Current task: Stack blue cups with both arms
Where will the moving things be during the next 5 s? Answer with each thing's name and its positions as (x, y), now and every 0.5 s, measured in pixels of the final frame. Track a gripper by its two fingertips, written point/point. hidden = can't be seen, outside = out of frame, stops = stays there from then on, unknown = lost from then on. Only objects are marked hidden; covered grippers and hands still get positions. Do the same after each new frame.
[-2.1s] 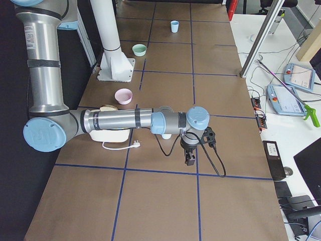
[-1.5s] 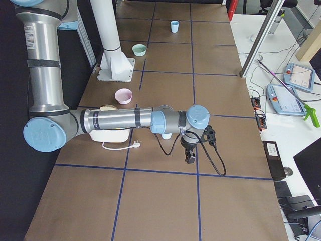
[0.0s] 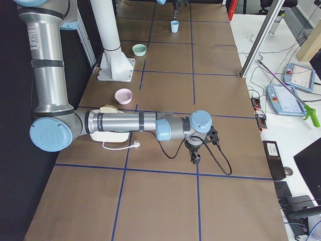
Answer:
light blue cup: (175, 27) (175, 27) (175, 27) (184, 31) (185, 44) (184, 58) (184, 67) stops
left gripper: (175, 20)/(175, 18) (175, 22)/(175, 20) (175, 24)/(176, 23) (184, 27)/(184, 26) (184, 41)/(184, 39) (184, 55)/(184, 54) (183, 64)/(183, 62) (185, 62)/(184, 60) (186, 60)/(185, 57) (187, 59)/(186, 56) (186, 58)/(185, 55)
right gripper: (196, 164)/(193, 162) (195, 164)/(192, 162) (195, 165)/(191, 163) (196, 164)/(192, 161) (196, 163)/(192, 160) (196, 162)/(192, 160) (194, 159)/(191, 157) (190, 154)/(187, 152) (186, 150)/(183, 147) (181, 146)/(179, 143) (177, 144)/(175, 142)

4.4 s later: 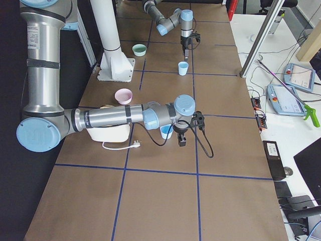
light blue cup: (167, 132) (167, 132) (167, 132) (167, 132) (173, 106) (181, 78) (184, 60) (183, 58) (183, 59) (184, 63) (184, 67)
left gripper: (187, 59)/(186, 56) (186, 58)/(185, 55) (186, 57)/(185, 54) (186, 56)/(185, 53) (187, 47)/(186, 44) (187, 37)/(186, 34) (186, 33)/(186, 30) stops
right gripper: (183, 146)/(181, 144) (178, 145)/(177, 142) (174, 143)/(172, 141) (169, 142)/(168, 139) (176, 113)/(175, 111) (183, 82)/(183, 80) (184, 63)/(184, 61) (183, 61)/(183, 59) (183, 62)/(183, 60) (184, 63)/(184, 61) (186, 68)/(186, 65)

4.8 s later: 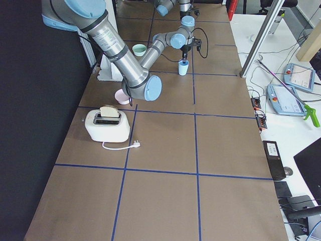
left gripper: (186, 33)/(186, 30) (186, 28)/(186, 25) (187, 19)/(186, 16) outside outside outside outside outside outside outside outside
right gripper: (185, 63)/(184, 61) (188, 73)/(188, 70) (196, 91)/(196, 89) (203, 133)/(201, 131) (204, 154)/(201, 152) (202, 161)/(198, 159) (199, 168)/(196, 166) stops

